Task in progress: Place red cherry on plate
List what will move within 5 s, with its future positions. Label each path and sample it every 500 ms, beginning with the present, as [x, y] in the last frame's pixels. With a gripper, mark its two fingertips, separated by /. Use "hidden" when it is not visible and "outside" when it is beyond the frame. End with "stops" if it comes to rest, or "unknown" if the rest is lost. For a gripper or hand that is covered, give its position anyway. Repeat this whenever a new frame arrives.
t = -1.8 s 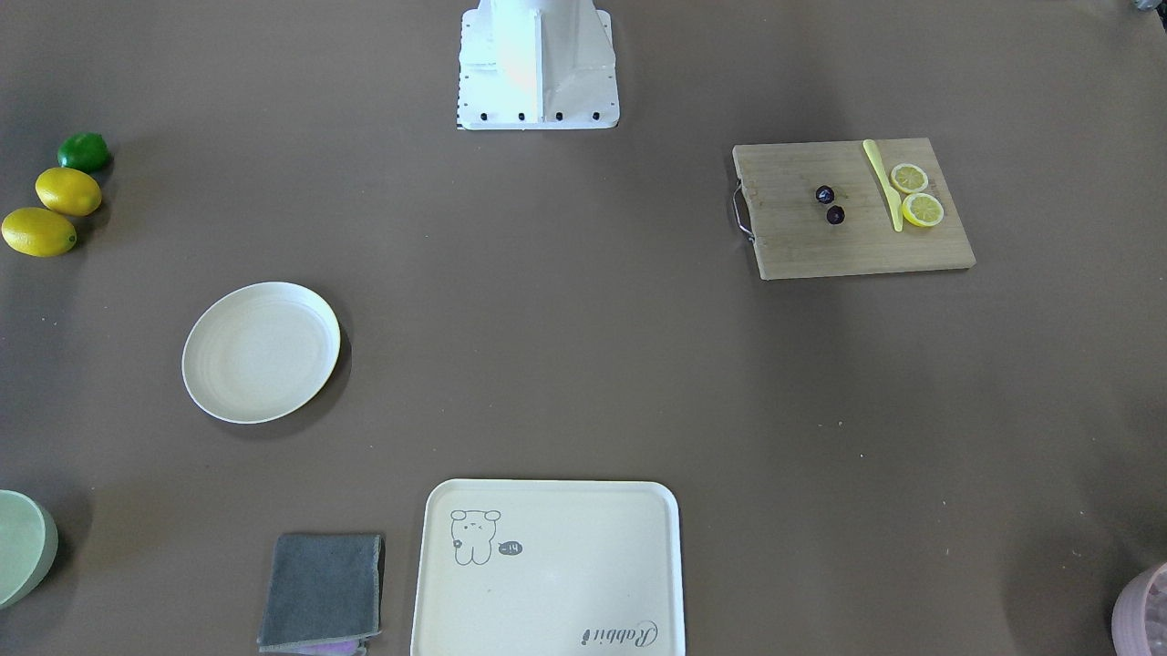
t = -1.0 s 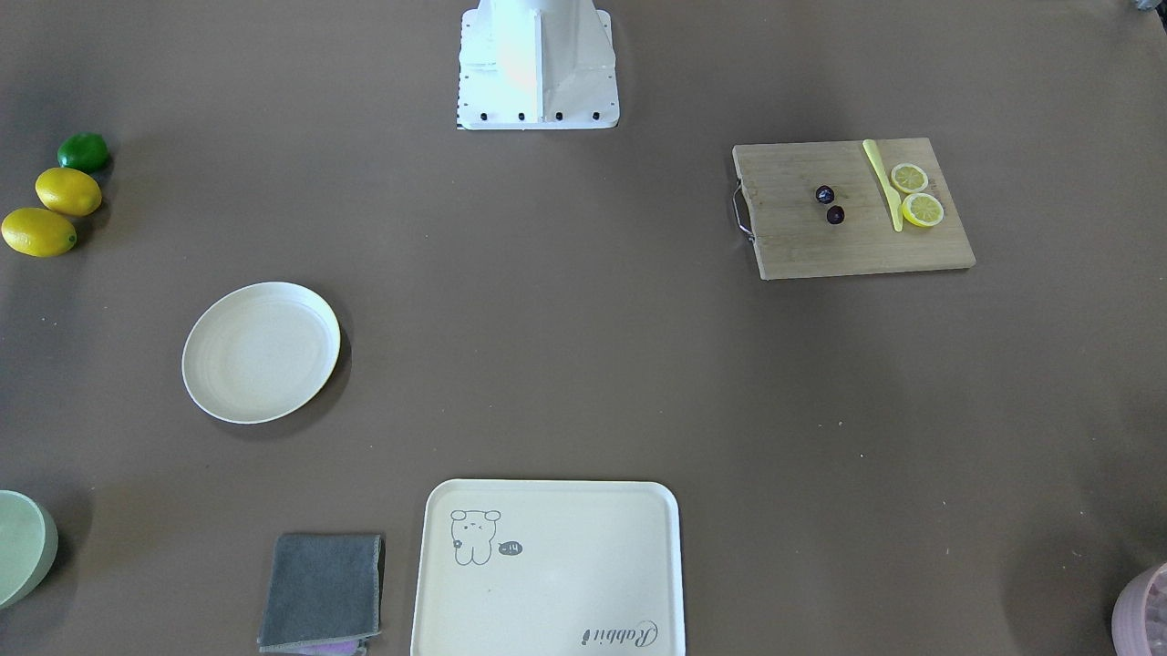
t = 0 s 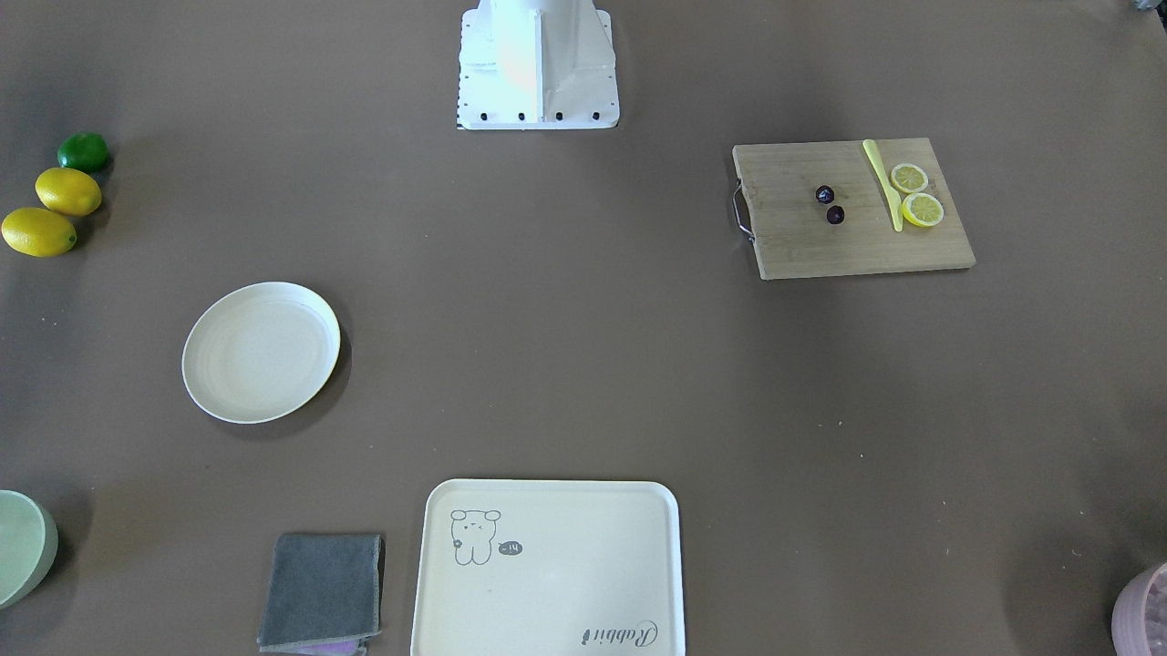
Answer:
round white plate: [261, 352] [261, 352] [261, 352] [261, 352] [261, 352] [268, 352] [328, 336] [438, 303] [501, 281] [526, 267] [537, 264]
robot's left gripper: outside outside outside/[1157, 156] outside/[1126, 168] outside/[1124, 169] outside/[1123, 169] [1124, 193]/[1062, 184] [963, 188]/[911, 187] [893, 196]/[847, 198] [866, 217]/[825, 218] [858, 219]/[827, 220]
robot's right gripper: outside outside [55, 315]/outside [167, 355]/[108, 362] [206, 357]/[158, 362] [200, 358]/[191, 359] [253, 340]/[250, 340] [383, 294]/[379, 294] [454, 264]/[451, 265] [473, 254]/[470, 254] [487, 255]/[464, 257]

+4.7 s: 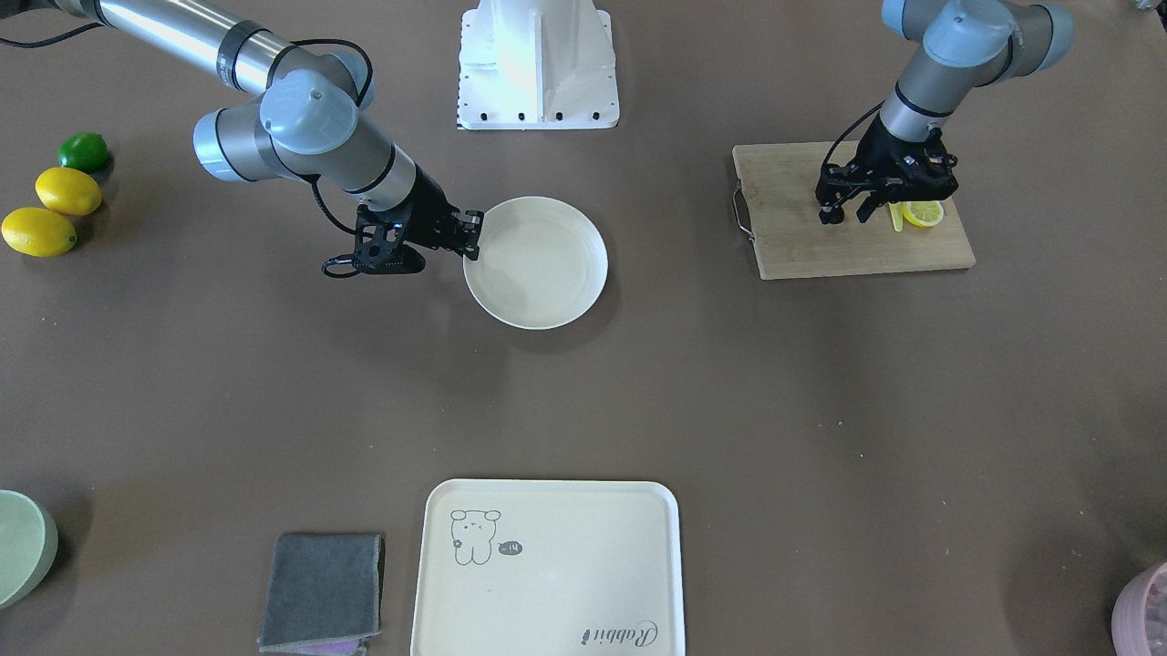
pair of dark red cherries: [830, 204] [818, 201] [807, 197] [772, 202] [664, 229] [581, 252] [559, 264] [558, 269] stops
robot's left gripper: [864, 219]/[826, 220] [852, 219]/[828, 219] [837, 215]/[827, 215] [788, 208]/[779, 207] [658, 236]/[649, 235] [588, 262]/[578, 262] [575, 268]/[559, 268] [658, 275]/[604, 273] [900, 298]/[827, 283] outside/[1096, 237] outside
robot's right gripper: [475, 253]/[471, 253] [489, 260]/[452, 262] [462, 275]/[407, 275] [309, 302]/[250, 296] [110, 303]/[44, 302] [32, 280]/outside [24, 274]/outside [0, 276]/outside outside outside outside

